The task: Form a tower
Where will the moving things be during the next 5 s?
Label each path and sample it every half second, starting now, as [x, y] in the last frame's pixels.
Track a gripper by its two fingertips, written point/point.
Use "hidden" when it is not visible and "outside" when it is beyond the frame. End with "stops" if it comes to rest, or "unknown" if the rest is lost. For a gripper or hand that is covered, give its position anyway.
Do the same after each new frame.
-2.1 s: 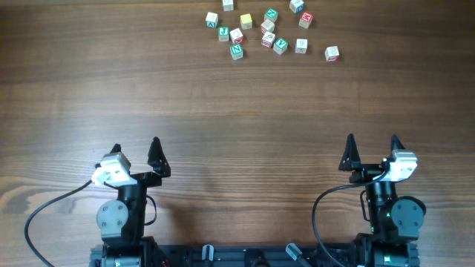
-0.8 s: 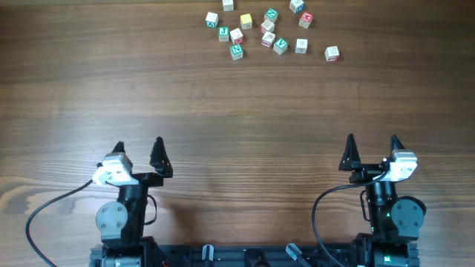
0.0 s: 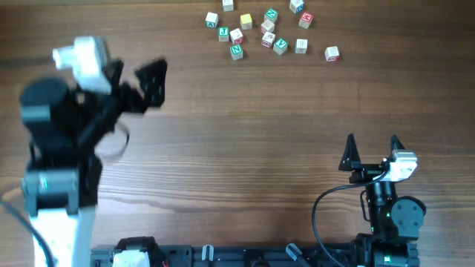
robot's left gripper: [121, 56]/[164, 57] [218, 25]/[256, 30] [219, 55]/[249, 49] [230, 53]/[238, 51] [273, 73]/[282, 74] [310, 105]/[319, 107] [314, 108]/[329, 108] [315, 104]/[336, 104] stops

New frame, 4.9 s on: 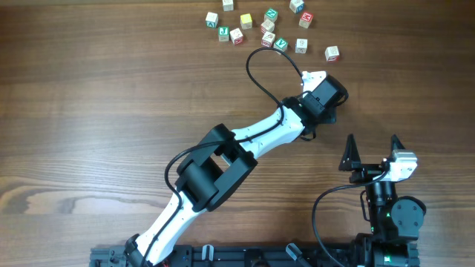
green V block: [281, 46] [281, 46] [281, 46] [281, 46] [281, 46] [281, 46] [281, 46] [281, 46] [282, 46] [282, 47] [290, 52]
robot's left gripper: [319, 105]/[332, 105] [315, 104]/[337, 105] [318, 103]/[339, 103] [321, 103]/[342, 104] [323, 104]/[345, 105] [290, 43]/[326, 49] [244, 11]/[278, 15] [253, 26]/[278, 33] [256, 33]/[279, 40] [252, 24]/[279, 28] [253, 32]/[275, 36]

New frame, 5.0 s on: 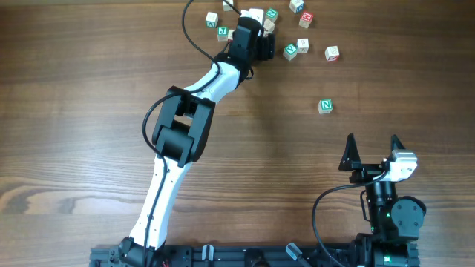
robot's left gripper: [253, 32]/[275, 36] [256, 25]/[267, 26] [248, 17]/[275, 20] [254, 35]/[273, 38] [259, 28]/[269, 30] [312, 63]/[324, 65] [321, 89]/[334, 90] [273, 60]/[296, 62] [239, 40]/[274, 42] [165, 58]/[211, 59] [110, 109]/[165, 109]
robot's right gripper: [351, 135]/[391, 136] [351, 135]/[391, 136] [351, 135]/[391, 136] [351, 135]/[391, 136] [351, 135]/[391, 136] [351, 135]/[391, 136] [351, 135]/[391, 136] [351, 135]/[391, 136] [351, 135]/[391, 136] [365, 130]/[374, 141] [344, 117]/[365, 130]

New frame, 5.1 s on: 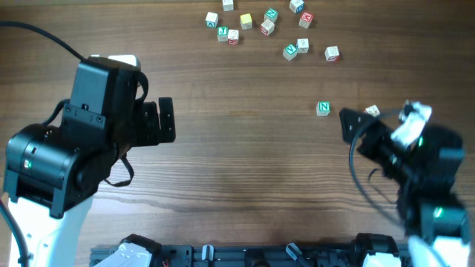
white picture block: [303, 45] [303, 45] [303, 45] [303, 45] hidden hidden hidden [348, 75] hidden hidden hidden
robot's right gripper: [343, 110]/[366, 125] [335, 75]/[356, 101] [315, 37]/[346, 52] [294, 29]/[324, 36] [296, 43]/[311, 46] [308, 35]/[316, 37] [333, 35]/[344, 38] [340, 69]/[351, 71] [333, 90]/[344, 91] [322, 97]/[332, 97] [319, 99]/[328, 99]

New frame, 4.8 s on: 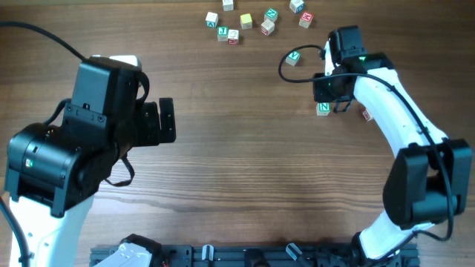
robot's right gripper: [320, 94]/[329, 94] [319, 102]/[330, 102] [322, 102]/[331, 102] [322, 107]/[331, 108] [323, 110]/[331, 111] [323, 109]/[332, 110] [318, 108]/[329, 109] [317, 83]/[352, 91] [359, 98]/[380, 125] [365, 115]/[372, 126] [361, 101]/[368, 105]

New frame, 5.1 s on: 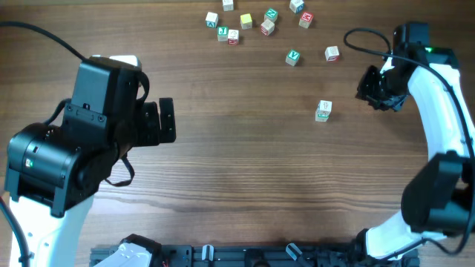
robot's right gripper: [359, 97]/[366, 101] [329, 99]/[337, 101] [327, 108]/[335, 110] [326, 108]/[334, 110] [325, 110]/[334, 112] [322, 110]/[330, 112] [322, 110]/[333, 113] [314, 108]/[342, 115] [317, 106]/[347, 130] [318, 91]/[327, 125] [320, 97]/[328, 128]

